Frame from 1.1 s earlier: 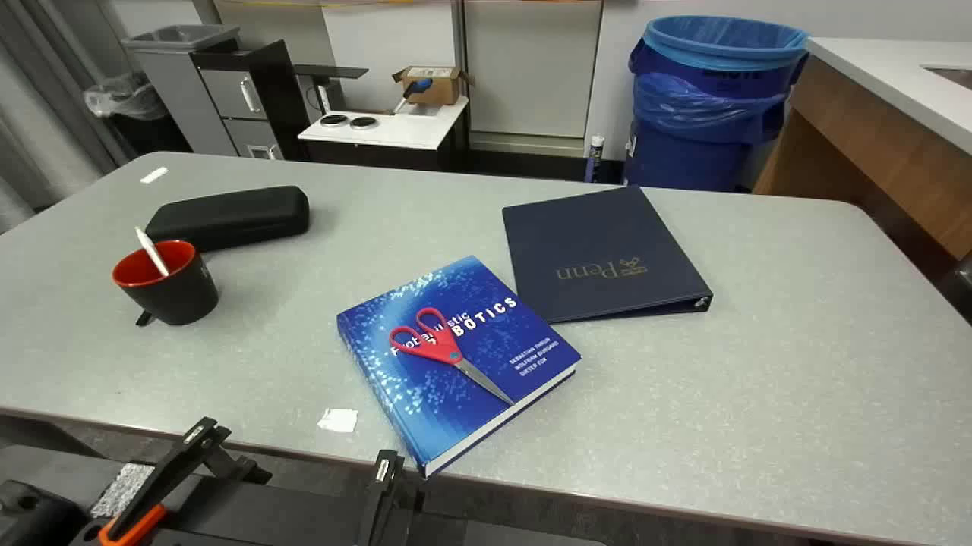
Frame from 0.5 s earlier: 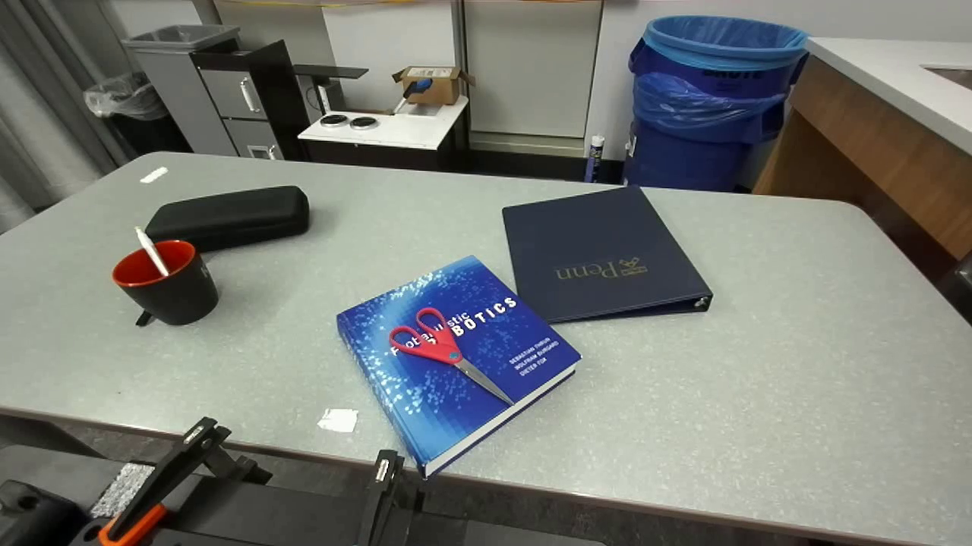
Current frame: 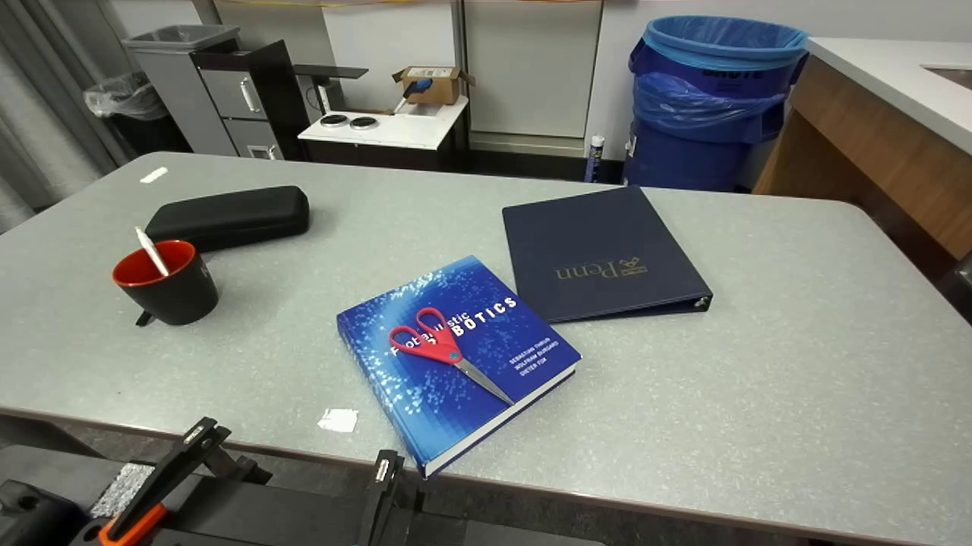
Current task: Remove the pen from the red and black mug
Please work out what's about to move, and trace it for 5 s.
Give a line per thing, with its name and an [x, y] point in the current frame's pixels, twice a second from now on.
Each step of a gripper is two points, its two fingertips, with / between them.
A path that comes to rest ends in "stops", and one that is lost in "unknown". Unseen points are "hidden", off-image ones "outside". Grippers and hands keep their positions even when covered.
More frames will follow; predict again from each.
black robot gripper: outside outside [11, 70]/[143, 65] [15, 80]/[146, 74] [71, 150]/[184, 144] [84, 182]/[185, 175] [85, 188]/[185, 181] [91, 216]/[187, 204] [94, 226]/[187, 211] [101, 231]/[191, 218] [108, 240]/[181, 229]

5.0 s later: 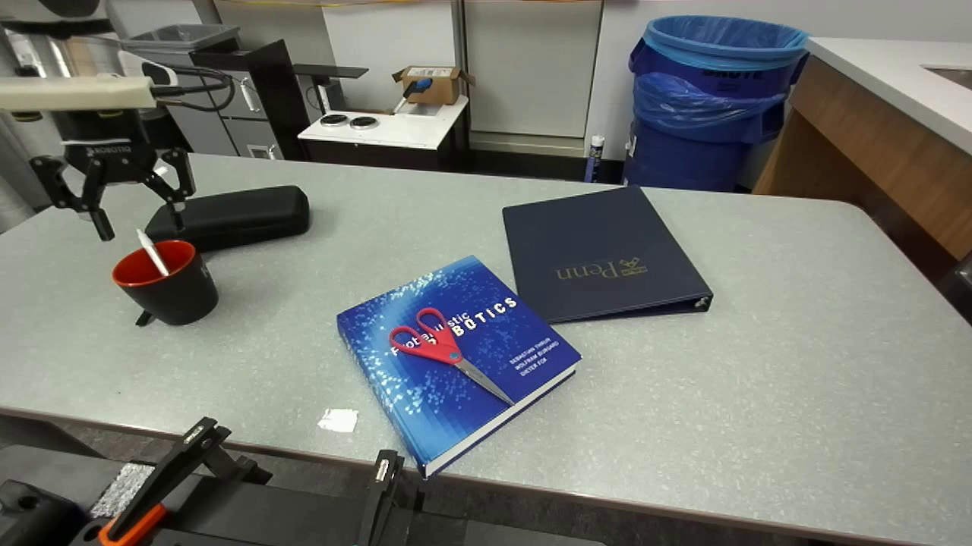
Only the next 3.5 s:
white pen: [161, 267] [156, 269] [150, 252] [144, 229] [157, 232] [224, 286] [273, 312] [292, 317]
red and black mug: [166, 282] [161, 285] [153, 286] [146, 288] stops
black robot gripper: [108, 240]/[181, 229] [131, 238]/[157, 234] [129, 216]/[147, 213] [121, 188]/[141, 186] [138, 183]/[159, 182] [213, 244]/[233, 243] [272, 273]/[288, 270] [282, 272]/[306, 268]

